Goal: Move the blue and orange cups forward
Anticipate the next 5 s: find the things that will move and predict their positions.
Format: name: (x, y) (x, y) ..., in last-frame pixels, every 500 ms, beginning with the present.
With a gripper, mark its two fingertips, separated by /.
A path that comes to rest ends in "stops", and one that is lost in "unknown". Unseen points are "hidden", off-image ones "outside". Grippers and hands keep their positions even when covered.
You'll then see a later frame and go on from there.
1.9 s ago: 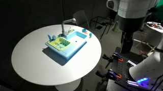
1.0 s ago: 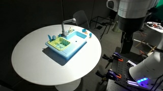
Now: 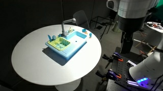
gripper: (125, 38)/(123, 52) (125, 38)/(123, 52) (125, 38)/(123, 52) (125, 38)/(123, 52) (125, 38)/(123, 52) (121, 32)/(119, 44) (118, 24)/(114, 33) (117, 20)/(112, 26) (117, 22)/(109, 26) (117, 22)/(109, 24) (117, 22)/(109, 25)

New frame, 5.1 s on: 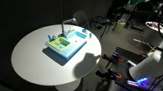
gripper: (116, 22)/(109, 25) (113, 19)/(106, 22) (111, 15)/(103, 16) (106, 16)/(99, 18) (103, 18)/(97, 19) (100, 20)/(94, 22) (97, 22)/(91, 24) (96, 25)/(90, 26) (95, 25)/(90, 26) (94, 25)/(88, 26) (97, 25)/(92, 26)

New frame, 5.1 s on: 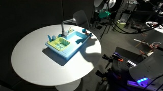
stacked blue and orange cups: (90, 35) (90, 35) (90, 35) (90, 35) (90, 35) (90, 35) (90, 36) (90, 36) (90, 36) (91, 37) (93, 38)
gripper: (97, 25)/(92, 27) (96, 28)/(91, 30) (96, 30)/(91, 33) (95, 31)/(90, 34) (93, 31)/(88, 34) (93, 32)/(88, 34) (93, 33)/(89, 35) (92, 34)/(90, 35) (92, 34)/(90, 35) (92, 35)/(90, 36) (94, 37)/(92, 38)

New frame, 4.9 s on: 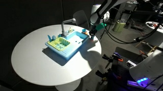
gripper: (94, 36)/(92, 38) (94, 37)/(92, 38) (94, 37)/(93, 39) (96, 38)/(94, 40) (97, 38)/(94, 40) (98, 37)/(93, 40) (99, 35)/(94, 38) (101, 31)/(96, 34) (104, 26)/(98, 29) (102, 24)/(97, 28) (104, 25)/(98, 29)

